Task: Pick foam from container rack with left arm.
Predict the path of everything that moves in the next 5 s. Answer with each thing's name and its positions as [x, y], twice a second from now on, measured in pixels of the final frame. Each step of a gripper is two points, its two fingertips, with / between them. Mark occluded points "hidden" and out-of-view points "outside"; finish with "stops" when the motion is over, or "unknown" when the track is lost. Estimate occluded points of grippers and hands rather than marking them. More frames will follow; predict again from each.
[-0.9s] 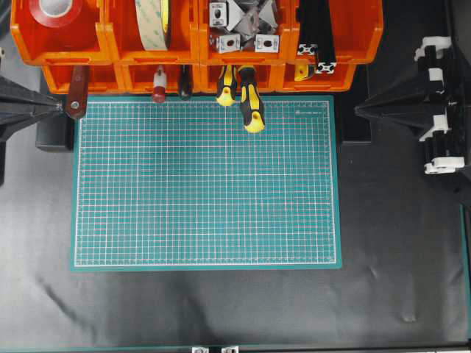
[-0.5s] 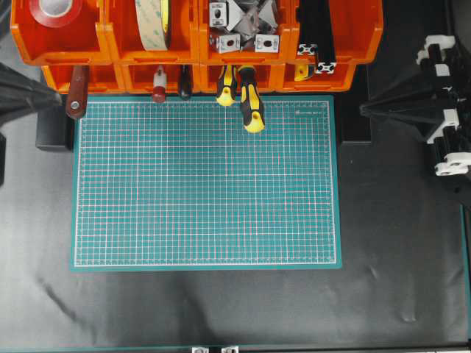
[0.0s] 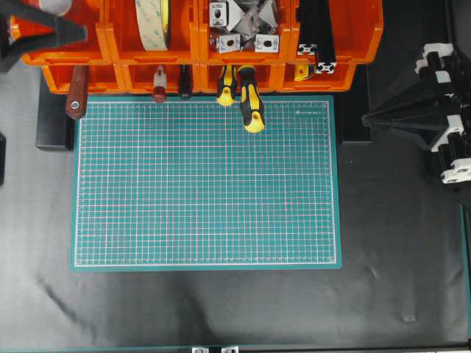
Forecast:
foam tape roll with yellow core: [152, 17] [152, 17] [152, 17] [152, 17] [152, 17] [152, 17] [151, 13] [139, 28] [182, 128] [216, 197] [216, 193]
left gripper: [86, 30]/[86, 37] outside outside outside outside outside outside [136, 0]/[140, 7] [172, 126]/[178, 146] [200, 216]/[207, 245] [202, 212]/[210, 239]
right gripper: [362, 117]/[362, 122] [369, 114]/[369, 119] [369, 114]/[369, 119] [374, 117]/[374, 121] [377, 122]/[377, 126] [380, 127]/[380, 133] [382, 131]/[382, 136] [384, 133]/[384, 139] [385, 142]/[385, 147] [384, 147]/[384, 153] [383, 148]/[383, 154]

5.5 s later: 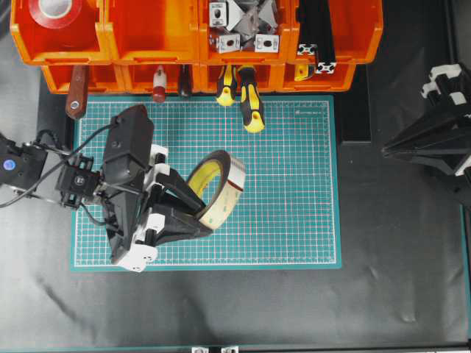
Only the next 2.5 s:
foam tape roll with yellow core: [216, 189] [237, 229] [259, 268] stops
left gripper: [205, 208]/[213, 232] [198, 199]/[203, 233] [192, 189]/[193, 235] [119, 167]/[108, 221] [44, 123]/[29, 197] outside
right gripper: [382, 149]/[382, 154] [382, 149]/[382, 154] [382, 149]/[382, 154] [381, 150]/[381, 155] [387, 148]/[387, 153] [392, 139]/[392, 144]

